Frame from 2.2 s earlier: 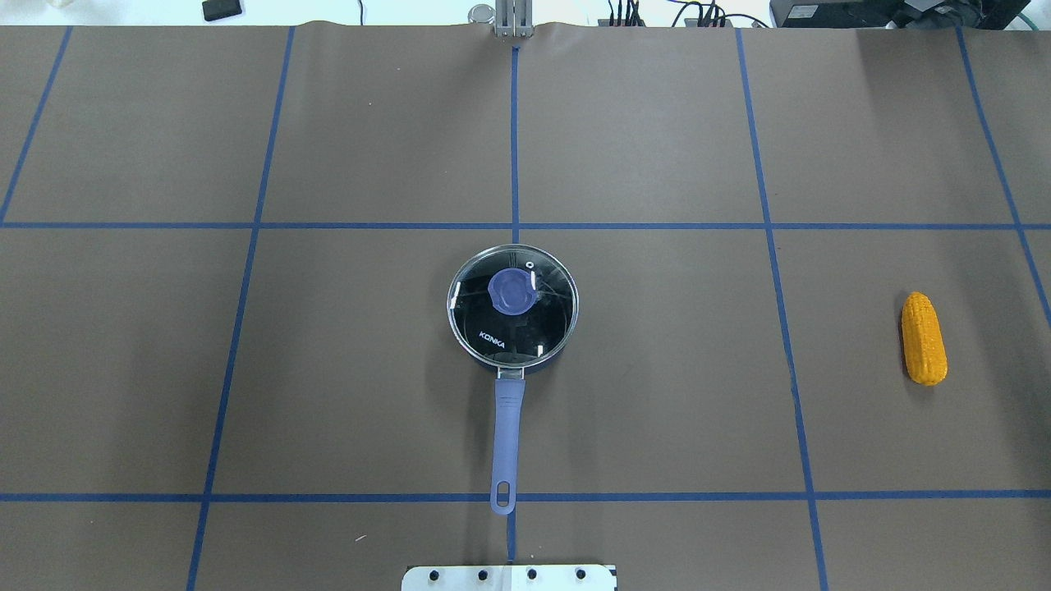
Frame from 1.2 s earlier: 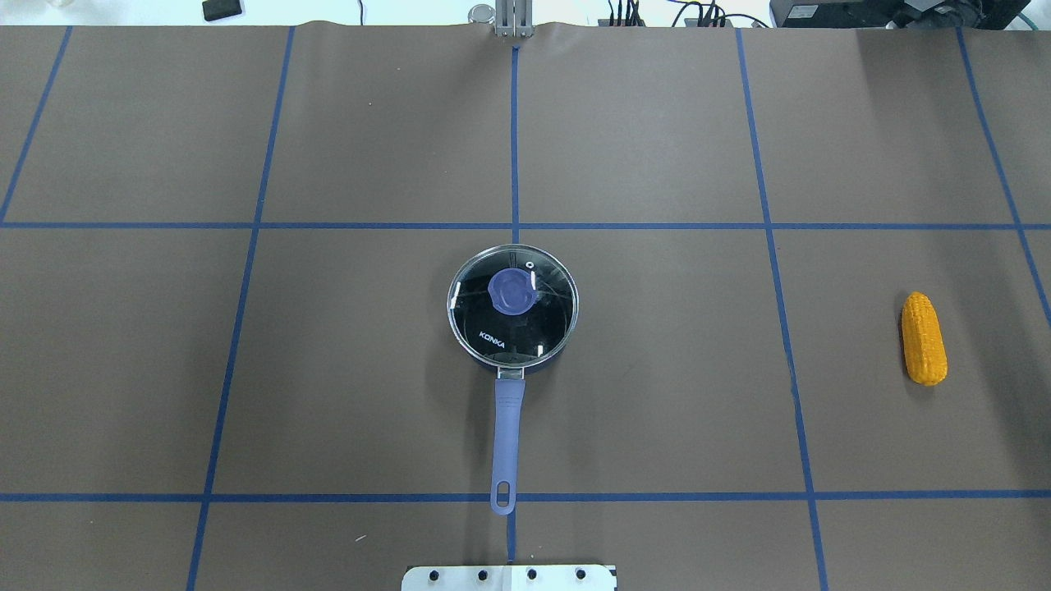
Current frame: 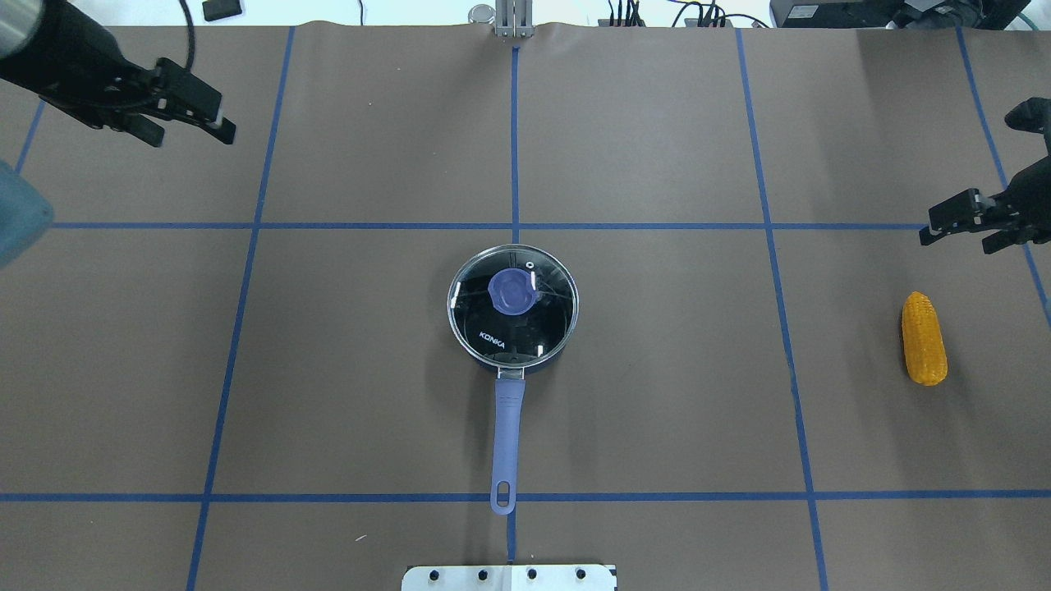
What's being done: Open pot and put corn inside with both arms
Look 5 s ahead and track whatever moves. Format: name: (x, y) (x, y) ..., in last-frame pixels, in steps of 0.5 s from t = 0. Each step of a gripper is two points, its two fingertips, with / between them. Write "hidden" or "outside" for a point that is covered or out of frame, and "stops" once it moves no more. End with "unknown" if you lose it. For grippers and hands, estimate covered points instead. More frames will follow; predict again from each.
yellow corn cob: (923, 338) (923, 338) (923, 338) (923, 338) (923, 338) (922, 338) (918, 328) (919, 295) (923, 277) (922, 270) (916, 260)
robot's left gripper: (162, 138)/(228, 136) (284, 203)/(359, 199) (367, 246)/(444, 239) (424, 267)/(499, 260) (449, 260)/(523, 253) (459, 256)/(533, 249) (460, 262)/(532, 256) (470, 280)/(540, 276) (481, 295)/(548, 293) (494, 297)/(546, 295) (501, 295)/(546, 294)
robot's right gripper: (923, 239)/(982, 246) (906, 292)/(964, 295) (893, 318)/(951, 317) (900, 332)/(958, 329) (903, 336)/(955, 334) (899, 338)/(947, 335) (900, 331)/(921, 330) (905, 290)/(925, 290) (909, 273)/(928, 274) (909, 266)/(928, 267) (907, 261)/(926, 263)

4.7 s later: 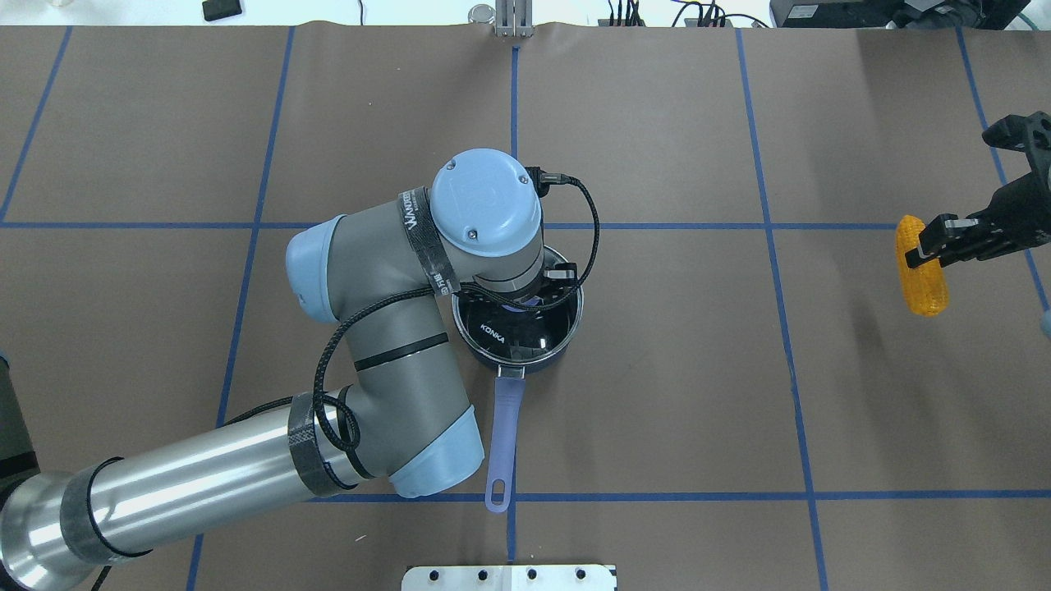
glass lid with blue knob: (517, 304) (511, 287) (403, 254) (286, 236) (200, 235) (156, 250) (138, 264) stops
yellow corn cob: (921, 266) (911, 254) (848, 201) (772, 192) (676, 215) (607, 261) (584, 278) (577, 282) (570, 283) (563, 284) (558, 284)
robot's left gripper: (499, 297)/(543, 295) (492, 281)/(538, 280) (379, 243)/(426, 249) (258, 225)/(300, 236) (169, 223)/(206, 235) (126, 241)/(159, 253) (110, 255)/(142, 267) (107, 258)/(140, 270) (105, 259)/(138, 271) (103, 252)/(138, 264) (101, 250)/(138, 264)
robot's right gripper: (907, 263)/(927, 264) (898, 251)/(917, 253) (835, 193)/(855, 199) (760, 182)/(782, 190) (664, 201)/(688, 210) (596, 245)/(620, 252) (576, 257)/(600, 264) (568, 260)/(592, 267) (557, 262)/(581, 269) stops

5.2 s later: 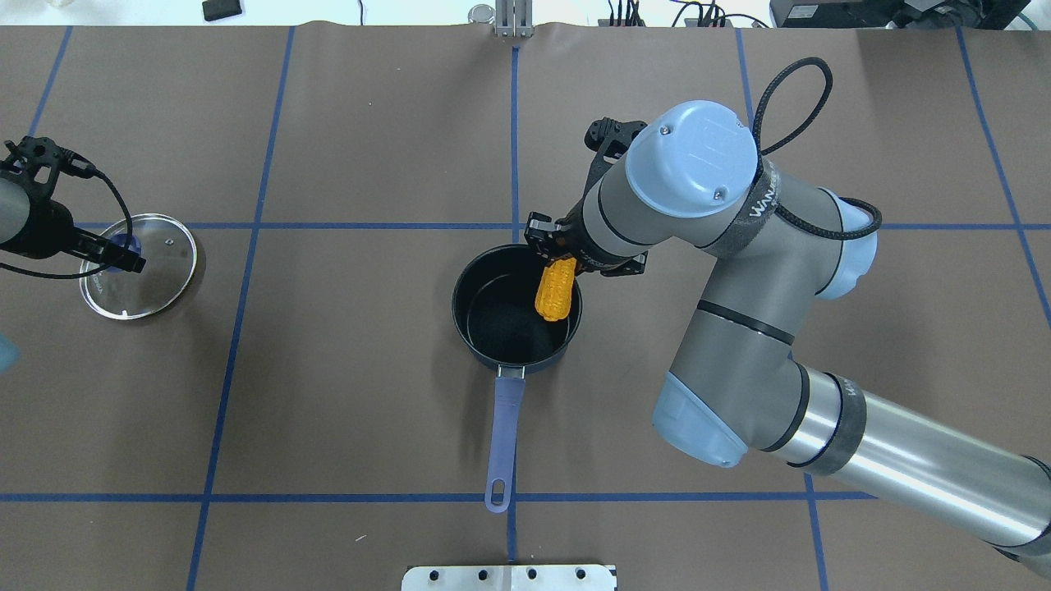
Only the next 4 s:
yellow corn cob: (557, 284) (543, 294) (530, 305) (517, 315) stops
robot's left gripper: (99, 249)/(140, 265) (96, 249)/(145, 268) (100, 251)/(148, 270) (90, 240)/(137, 256) (26, 198)/(74, 214) outside outside outside outside
robot's right gripper: (549, 261)/(573, 269) (523, 270)/(547, 278) (506, 287)/(537, 296) (532, 243)/(594, 259) (683, 138)/(749, 141) (843, 63)/(907, 60) (980, 51)/(1042, 44) (1045, 92)/outside outside

